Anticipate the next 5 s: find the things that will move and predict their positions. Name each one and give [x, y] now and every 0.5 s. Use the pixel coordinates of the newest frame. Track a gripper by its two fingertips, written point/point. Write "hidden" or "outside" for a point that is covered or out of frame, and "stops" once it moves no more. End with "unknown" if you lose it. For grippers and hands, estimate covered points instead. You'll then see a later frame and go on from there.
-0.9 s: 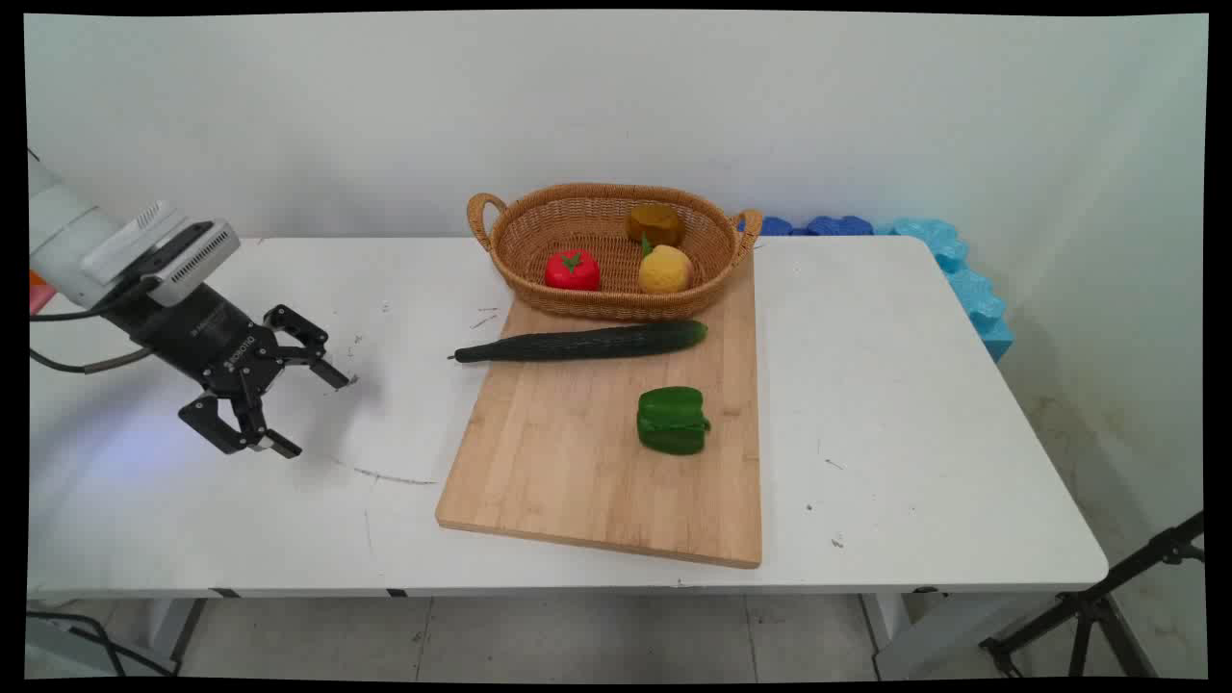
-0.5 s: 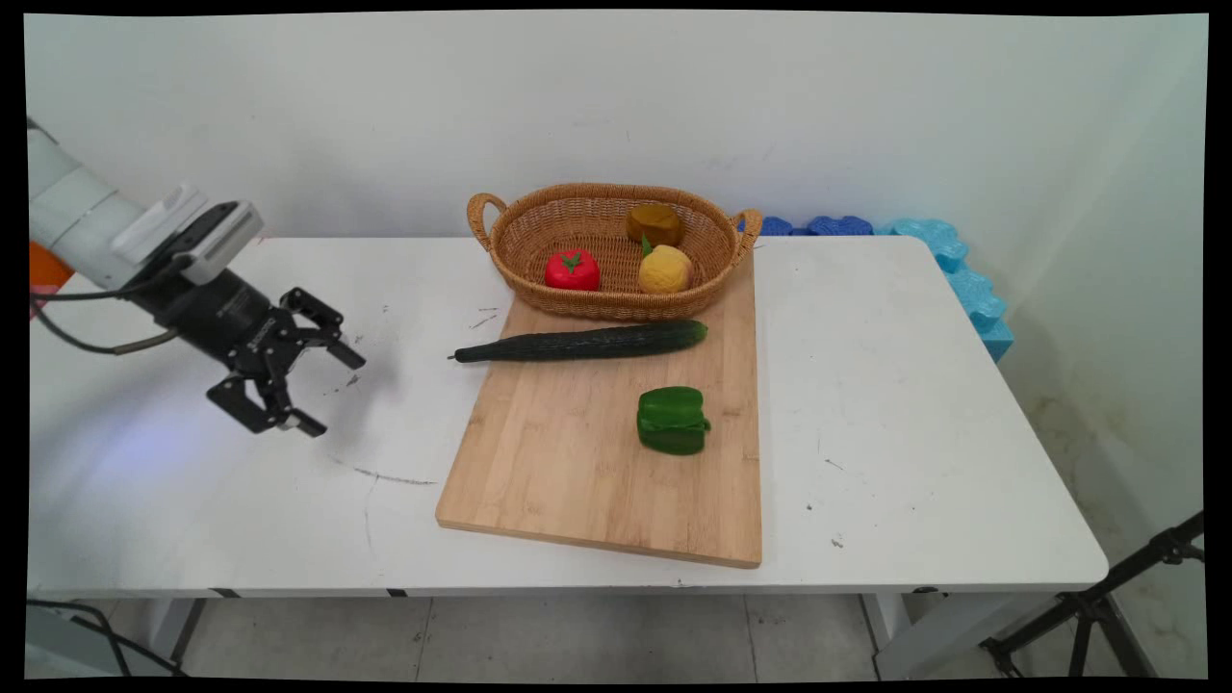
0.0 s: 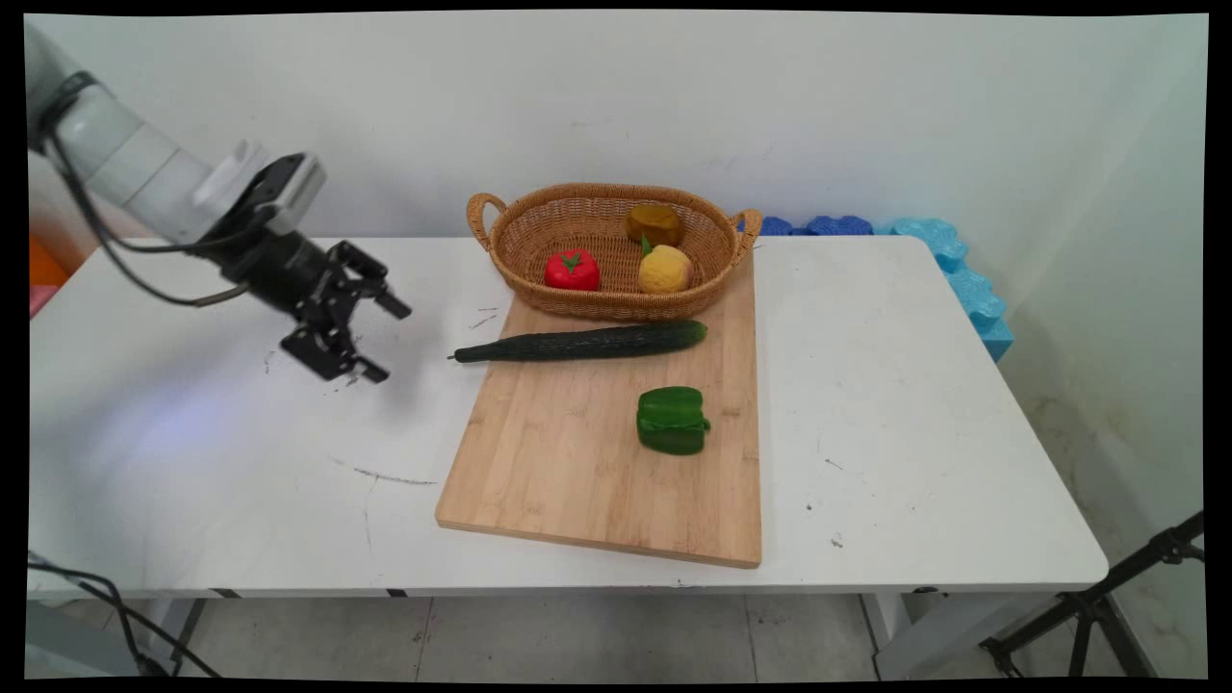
robot gripper: [408, 314]/[385, 377] [468, 261]/[457, 323] [519, 228]/[514, 289] [571, 197]/[569, 255] [614, 175]/[615, 232] [636, 181]/[635, 235] [651, 188]/[647, 241] [656, 197]/[648, 251] [658, 210]/[653, 246] [659, 208]/[656, 239] [658, 197]/[655, 228]

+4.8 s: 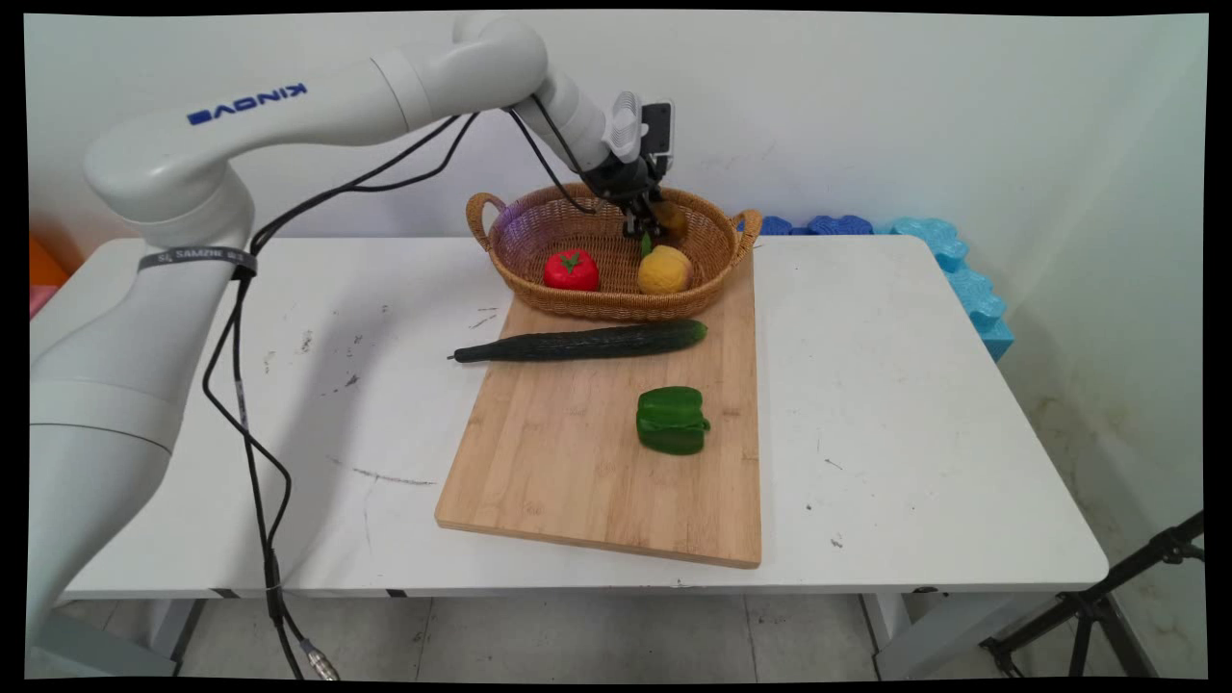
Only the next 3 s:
brown kiwi: [658, 219] [651, 201] [627, 217] [602, 235] [573, 275] [549, 339] [543, 372]
robot gripper: [660, 204]/[656, 235] [655, 186]/[653, 217] [630, 201]/[628, 233] [603, 219]/[601, 251] [572, 255]/[571, 290] [549, 316]/[549, 353] [545, 348]/[545, 385]

